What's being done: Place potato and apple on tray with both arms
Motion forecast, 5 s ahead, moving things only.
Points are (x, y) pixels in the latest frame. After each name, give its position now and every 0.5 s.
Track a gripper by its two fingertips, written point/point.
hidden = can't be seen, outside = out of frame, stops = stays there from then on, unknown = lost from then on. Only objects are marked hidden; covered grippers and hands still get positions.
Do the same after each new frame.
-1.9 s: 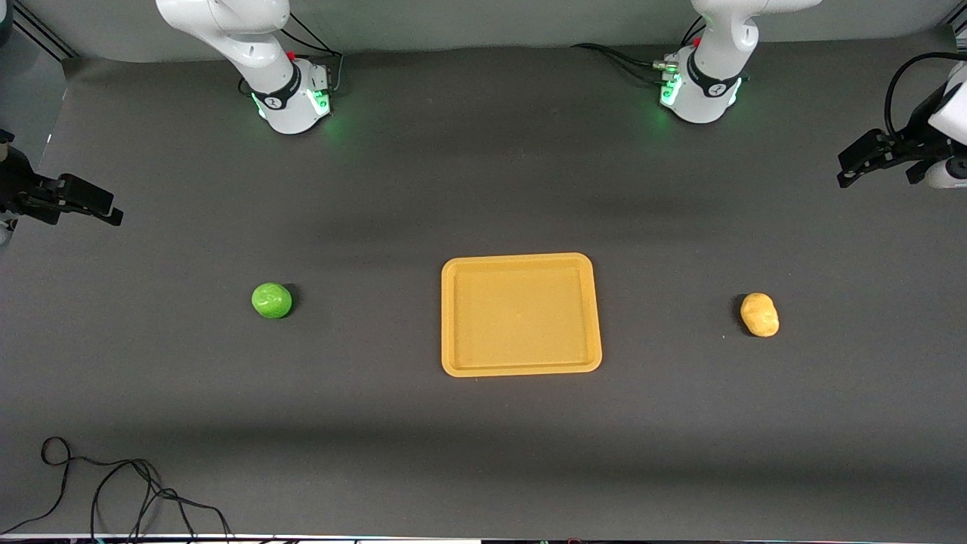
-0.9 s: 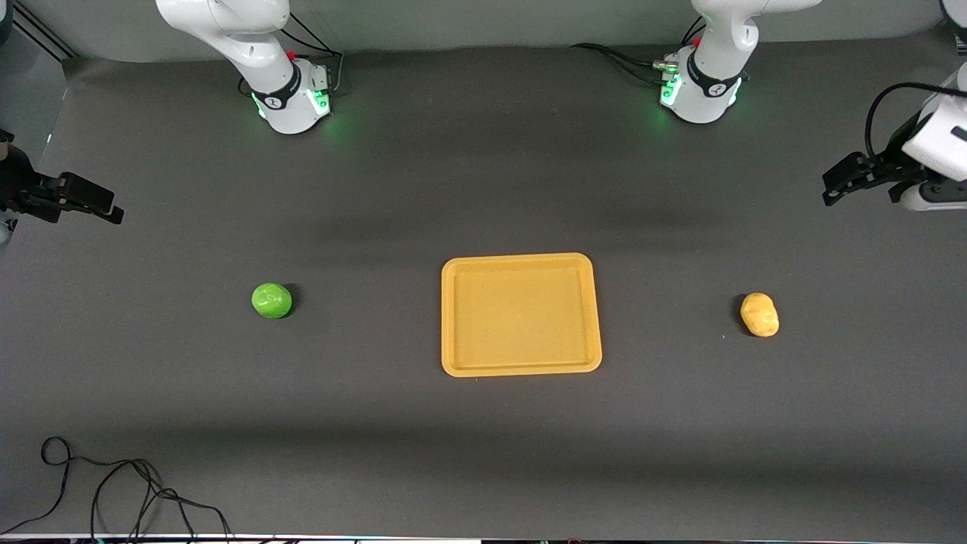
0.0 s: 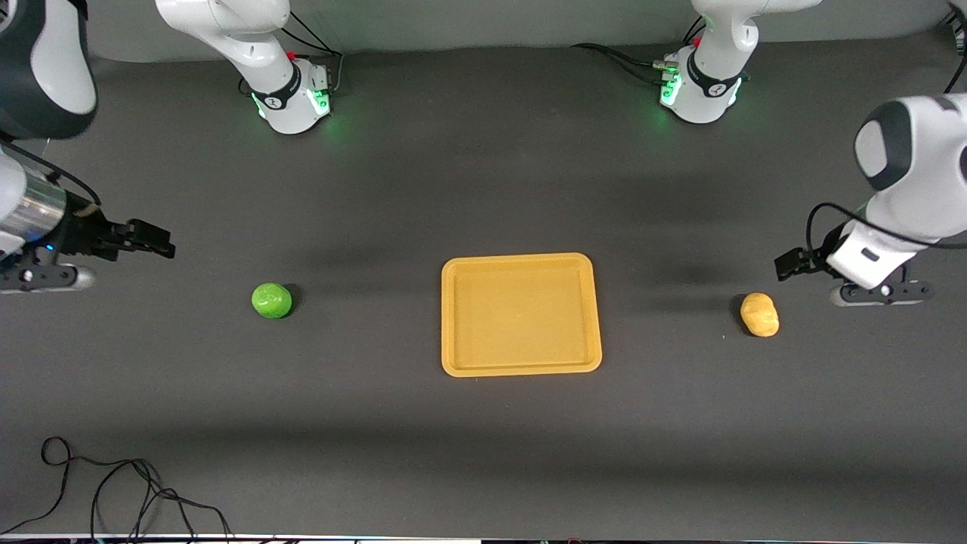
green apple: (272, 301) (272, 301) (272, 301) (272, 301) (272, 301) (272, 301) (270, 301) (261, 306) (254, 310) (284, 308) (287, 312)
yellow potato: (760, 314) (760, 314) (760, 314) (761, 315) (762, 318) (770, 322) (770, 314) (706, 292) (645, 272) hidden hidden
robot's left gripper: (782, 276)/(832, 273) (759, 299)/(803, 296) (741, 313)/(782, 310) (739, 316)/(778, 313) (743, 318)/(772, 316) (752, 323)/(782, 320) (759, 315)/(791, 311) (706, 299)/(738, 294) (625, 271)/(656, 264) (570, 277)/(598, 268) (561, 297)/(588, 288)
robot's right gripper: (119, 256)/(171, 253) (169, 288)/(216, 285) (210, 291)/(253, 287) (226, 294)/(267, 290) (242, 304)/(280, 300) (247, 302)/(285, 299) (251, 301)/(287, 298) (245, 309)/(277, 306) (236, 311)/(272, 306) (268, 309)/(305, 305) (273, 315)/(309, 311)

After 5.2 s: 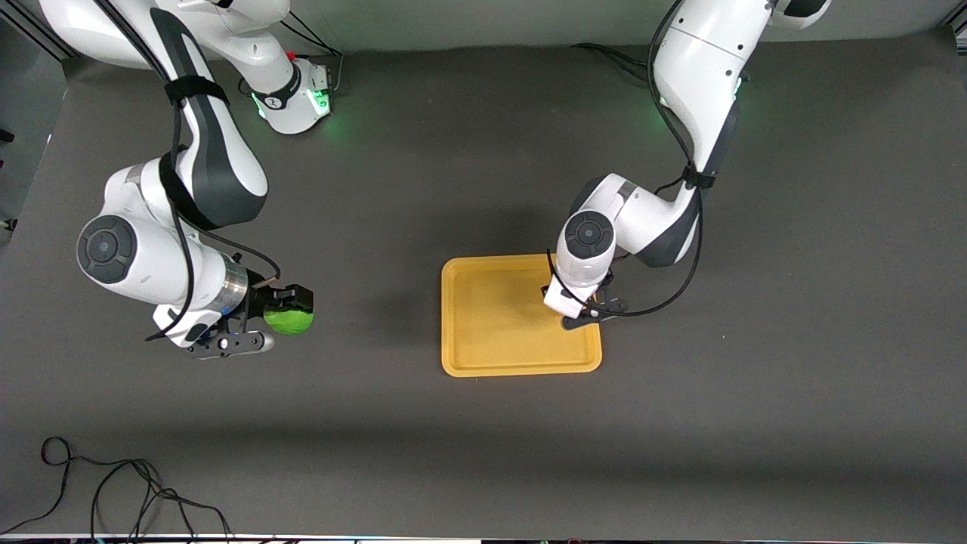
green apple: (289, 313) (344, 307) (386, 309) (426, 317) (479, 315) (506, 313) stops
robot's left gripper: (560, 300)/(588, 291) (557, 303)/(592, 291) (555, 306)/(593, 294) (590, 312)/(633, 299) (707, 287)/(761, 281) (790, 256)/(849, 253) (799, 236)/(860, 233) (816, 238)/(877, 234) stops
robot's right gripper: (272, 313)/(309, 308) (316, 301)/(354, 297) (367, 307)/(405, 307) (411, 314)/(448, 316) (465, 313)/(501, 313) (488, 314)/(521, 314) (496, 313)/(529, 313) (494, 314)/(526, 314) (492, 314)/(524, 314) (487, 315)/(527, 315) (456, 323)/(500, 326)

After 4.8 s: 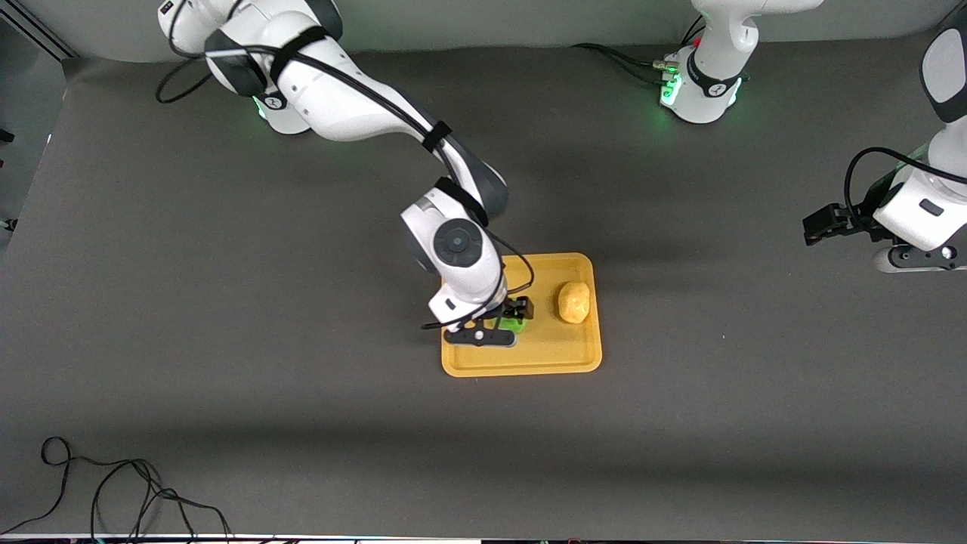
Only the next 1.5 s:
robot's right gripper: (476, 319)/(518, 320) (366, 326)/(413, 335) (208, 284)/(260, 291) (52, 220)/(108, 223)

